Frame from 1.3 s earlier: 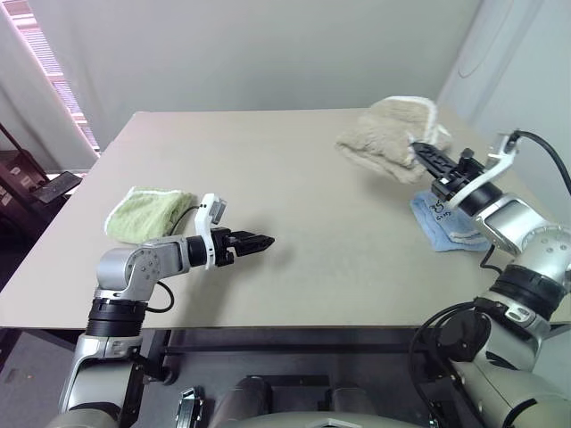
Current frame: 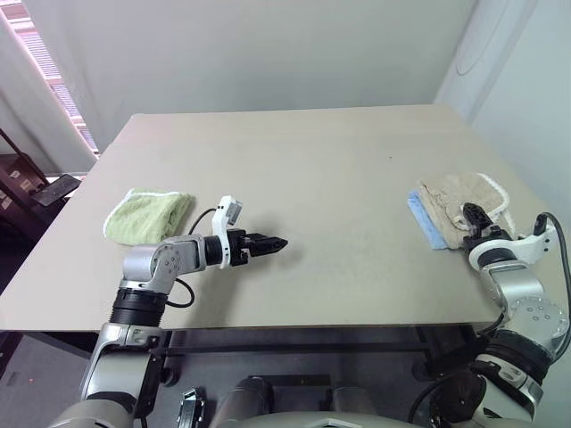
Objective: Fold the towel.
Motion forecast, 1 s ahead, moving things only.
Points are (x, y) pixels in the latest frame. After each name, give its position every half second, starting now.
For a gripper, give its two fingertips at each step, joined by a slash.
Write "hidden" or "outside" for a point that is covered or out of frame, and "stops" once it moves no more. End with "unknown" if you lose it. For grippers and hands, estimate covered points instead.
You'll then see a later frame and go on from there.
beige towel: (465, 210) (469, 212) (475, 215)
left gripper: (287, 242)/(284, 244) (269, 240)/(261, 232) (249, 239)/(234, 218)
right gripper: (466, 204)/(465, 210) (419, 221)/(422, 220) (357, 250)/(365, 225)

